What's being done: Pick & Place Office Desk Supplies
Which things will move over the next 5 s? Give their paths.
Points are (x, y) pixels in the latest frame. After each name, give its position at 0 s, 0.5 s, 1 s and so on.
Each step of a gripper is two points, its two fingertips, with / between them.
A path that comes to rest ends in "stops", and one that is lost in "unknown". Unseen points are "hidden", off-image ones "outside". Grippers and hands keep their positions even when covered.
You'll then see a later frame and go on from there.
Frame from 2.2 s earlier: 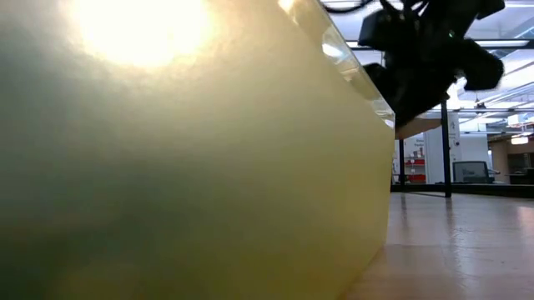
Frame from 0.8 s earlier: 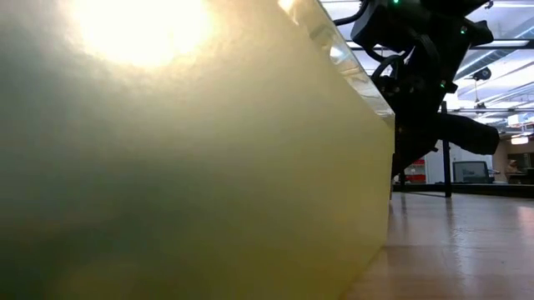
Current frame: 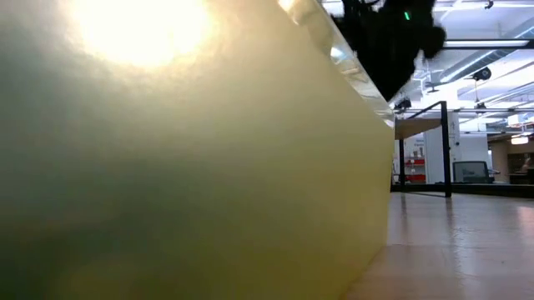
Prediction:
teal plastic bin with handle cutouts: hidden (386, 83) (385, 84) (387, 85) (390, 91) (391, 102) (393, 104) stops
robot's right gripper: (360, 136)/(360, 136) (360, 75)/(360, 75) (368, 78)/(368, 78) (367, 75)/(367, 75) (372, 88)/(372, 88) (365, 101)/(365, 101) (374, 104)/(374, 104) (378, 107)/(378, 107) (376, 107)/(378, 107) (375, 104)/(380, 105) (372, 94)/(380, 96)

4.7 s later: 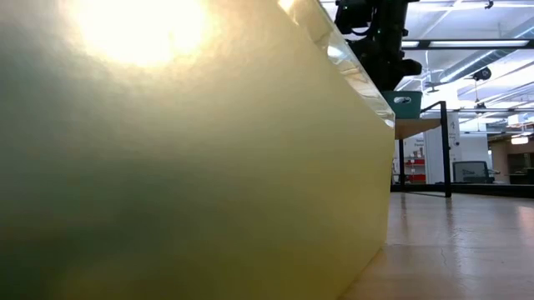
robot's right gripper: (375, 101)/(381, 103) (364, 81)/(372, 84) (339, 48)/(346, 54) (320, 67)/(327, 74) (303, 102)/(315, 111) (303, 93)/(313, 109) (287, 105)/(301, 127) (287, 99)/(302, 123) (292, 100)/(309, 125) (305, 105)/(318, 131) (332, 146)/(338, 166)

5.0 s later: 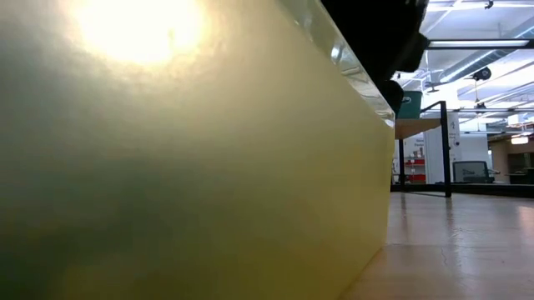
translucent yellow container: (188, 150) (189, 149) (194, 148) (267, 115) (340, 83) (397, 57) (386, 57) (374, 59) (359, 72) (344, 85) (335, 94)
stack of sticky notes: (125, 233) (125, 233) (129, 235) (249, 179) (368, 124) (456, 77) (421, 67) (389, 61) (371, 76) (353, 91) (340, 101)
robot's right gripper: (332, 146)/(338, 166) (318, 157)/(326, 168) (323, 161)/(326, 166) (328, 165)/(328, 165) (357, 143)/(357, 143) (368, 75)/(368, 75) (360, 77)/(360, 77) (358, 83)/(358, 83) (353, 88)/(353, 88) (344, 92)/(344, 92) (350, 96)/(350, 96)

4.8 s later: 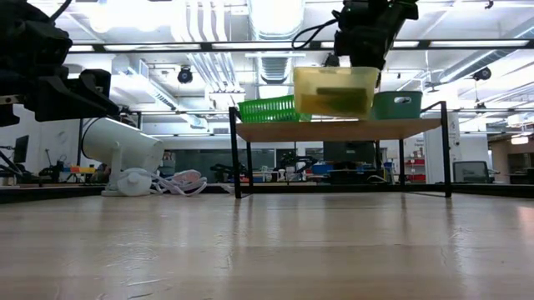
teal plastic bin with handle cutouts: (394, 107) (396, 107) (396, 107) (399, 107) (401, 107) (403, 107) stops
translucent yellow container: (335, 92) (333, 97) (332, 102) (335, 102) (340, 102) (345, 102) stops
stack of sticky notes: (342, 100) (338, 103) (336, 107) (342, 108) (347, 108) (352, 108) stops
robot's right gripper: (349, 94)/(349, 94) (352, 98)/(352, 98) (349, 95)/(349, 95) (349, 102)/(349, 102) (348, 101)/(348, 101) (348, 101)/(348, 101) (350, 102)/(350, 100) (350, 101)/(349, 98) (339, 76)/(337, 76) (340, 85)/(337, 85) (338, 75)/(335, 76)

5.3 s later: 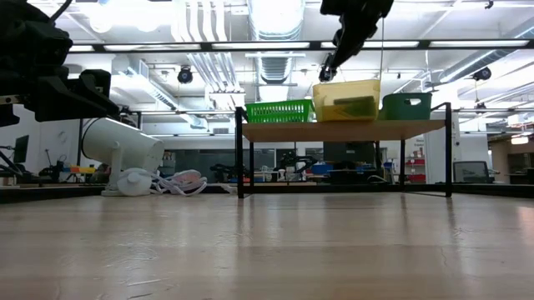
robot's right gripper: (337, 60)/(335, 65) (345, 77)/(341, 82) (348, 87)/(344, 89) (351, 92)/(348, 92) (353, 94)/(349, 93) (343, 71)/(340, 72) (314, 31)/(312, 36) (255, 4)/(255, 4) (289, 63)/(289, 63) (360, 71)/(360, 71) (397, 74)/(397, 74)

